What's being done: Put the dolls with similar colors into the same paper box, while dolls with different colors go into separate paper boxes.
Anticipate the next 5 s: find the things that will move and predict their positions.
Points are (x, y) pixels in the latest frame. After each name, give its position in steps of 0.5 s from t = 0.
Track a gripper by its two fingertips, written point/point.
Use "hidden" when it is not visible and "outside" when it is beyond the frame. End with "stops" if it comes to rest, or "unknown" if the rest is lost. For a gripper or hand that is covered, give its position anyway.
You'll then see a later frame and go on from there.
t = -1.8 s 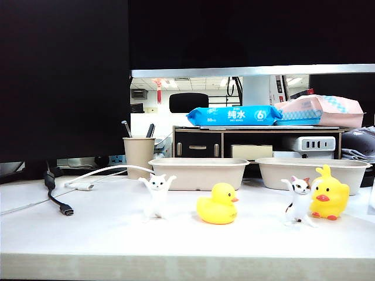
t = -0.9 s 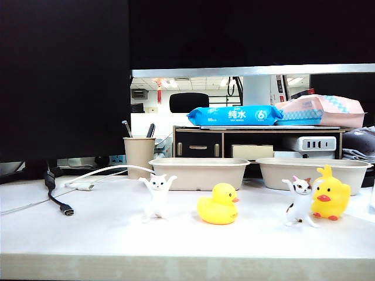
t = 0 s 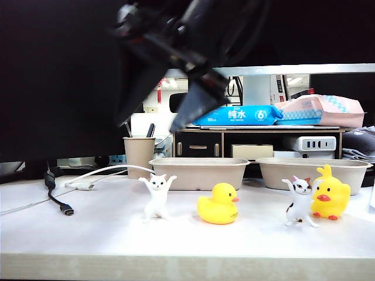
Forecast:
white cat figurine: (158, 197) (158, 197) (158, 197) (158, 197) (160, 197) (162, 197) (163, 197) (175, 165) (261, 127) (303, 129) (305, 145)
robot's left gripper: (2, 159)/(2, 159) (2, 159)/(2, 159) (2, 159)/(2, 159) (2, 159)/(2, 159) (2, 159)/(2, 159) (2, 159)/(2, 159) (2, 159)/(2, 159) (2, 159)/(2, 159) (8, 160)/(8, 160) (38, 153)/(38, 153) (34, 105)/(34, 105)
robot's right gripper: (119, 121)/(169, 132) (122, 169)/(171, 171) (129, 196)/(178, 191) (139, 213)/(174, 206) (141, 206)/(164, 202) (150, 205)/(161, 203) (152, 204)/(161, 202) (163, 172)/(171, 171) (261, 116)/(268, 114) (307, 132)/(315, 130) (301, 151)/(308, 149)

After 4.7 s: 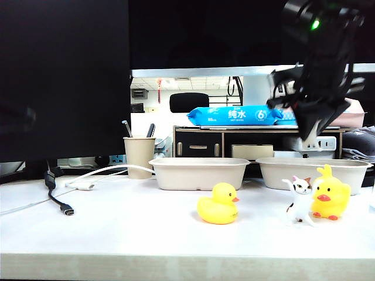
white cat figurine: (308, 136) (303, 150) (305, 160) hidden hidden hidden hidden hidden hidden hidden hidden
robot's left gripper: (37, 122)/(37, 122) (30, 100)/(30, 100) (29, 99)/(29, 99) (9, 109)/(9, 109) (25, 172)/(25, 172) (34, 193)/(34, 193) stops
robot's right gripper: (306, 140)/(313, 138) (298, 154)/(305, 152) (295, 161)/(314, 157) (257, 114)/(276, 118) (204, 133)/(244, 138) (205, 160)/(248, 159) (200, 208)/(243, 199) (191, 212)/(235, 203) (194, 219)/(238, 209) (202, 222)/(230, 216) (208, 221)/(225, 217)

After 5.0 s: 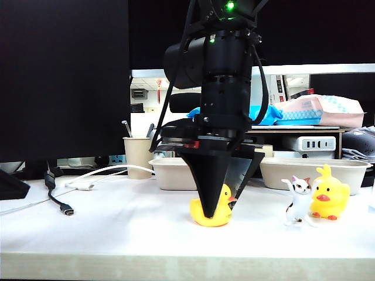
yellow rubber duck: (212, 207) (211, 206) (210, 204) (207, 187) (186, 141) (184, 129) (178, 147) (178, 173) stops
robot's left gripper: (34, 193)/(34, 193) (34, 193)/(34, 193) (34, 193)/(34, 193) (27, 189)/(27, 189) (3, 152)/(3, 152) outside outside outside (12, 133)/(12, 133) (36, 177)/(36, 177) (37, 177)/(37, 177)
robot's right gripper: (208, 221)/(224, 217) (208, 219)/(222, 216) (209, 218)/(220, 216) (206, 199)/(218, 197) (180, 147)/(191, 148) (187, 133)/(197, 134) (171, 149)/(180, 149) (164, 154)/(184, 153) (187, 114)/(208, 113) (203, 70)/(229, 73) (260, 112)/(288, 112)

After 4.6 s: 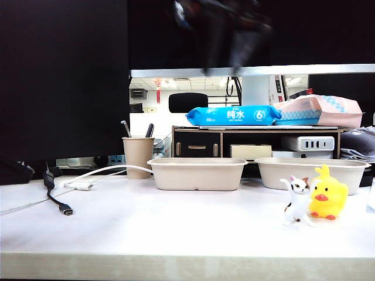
calico cat figurine: (300, 201) (300, 201) (300, 201) (300, 201) (302, 202) (306, 203) (293, 209) (273, 213) (259, 214) stops
robot's left gripper: (37, 177)/(37, 177) (37, 177)/(37, 177) (42, 179)/(42, 179) (42, 179)/(42, 179) (42, 179)/(42, 179) (45, 181)/(45, 181) stops
robot's right gripper: (213, 78)/(240, 81) (267, 121)/(295, 120) (262, 134)/(290, 132) (280, 157)/(308, 152) (268, 169)/(297, 163) (285, 200)/(314, 188) (283, 196)/(312, 184) (262, 167)/(291, 159) (250, 166)/(281, 159) (244, 182)/(279, 175) (233, 200)/(272, 194)

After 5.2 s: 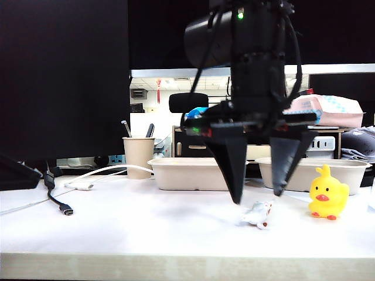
calico cat figurine: (259, 214) (259, 214) (259, 214) (259, 214) (258, 215) (254, 212) (247, 198) (251, 168) (273, 143) (292, 136) hidden
robot's left gripper: (45, 181)/(45, 181) (45, 181)/(45, 181) (45, 181)/(45, 181) (45, 181)/(45, 181) (45, 181)/(45, 181) (45, 181)/(45, 181) (46, 174)/(46, 174) (44, 102)/(44, 102) (46, 93)/(46, 93) (38, 106)/(38, 106) (31, 109)/(31, 109)
robot's right gripper: (238, 206)/(278, 198) (233, 207)/(274, 200) (234, 209)/(275, 202) (236, 225)/(279, 216) (244, 229)/(275, 223) (248, 225)/(263, 222) (242, 217)/(252, 215) (249, 171)/(258, 170) (277, 148)/(285, 147) (298, 140)/(306, 139) (290, 139)/(311, 137)

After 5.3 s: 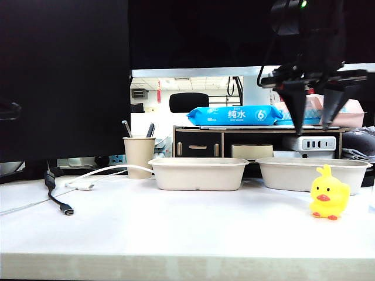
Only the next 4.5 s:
yellow tufted chick toy: (329, 195) (329, 195) (329, 195) (329, 195) (329, 195) (329, 195) (327, 194) (322, 188) (310, 175) (243, 118)
robot's left gripper: (22, 113)/(22, 113) (40, 147)/(40, 147) (47, 177)/(47, 177) (47, 177)/(47, 177) (47, 177)/(47, 177) (47, 177)/(47, 177) (47, 177)/(47, 177) (47, 177)/(47, 177) (42, 166)/(42, 166) (20, 135)/(20, 135)
robot's right gripper: (300, 136)/(325, 133) (306, 147)/(338, 145) (321, 181)/(369, 173) (317, 212)/(364, 198) (302, 210)/(349, 197) (320, 207)/(353, 194) (324, 204)/(344, 197) (324, 201)/(336, 196) (311, 183)/(323, 180) (240, 118)/(251, 120)

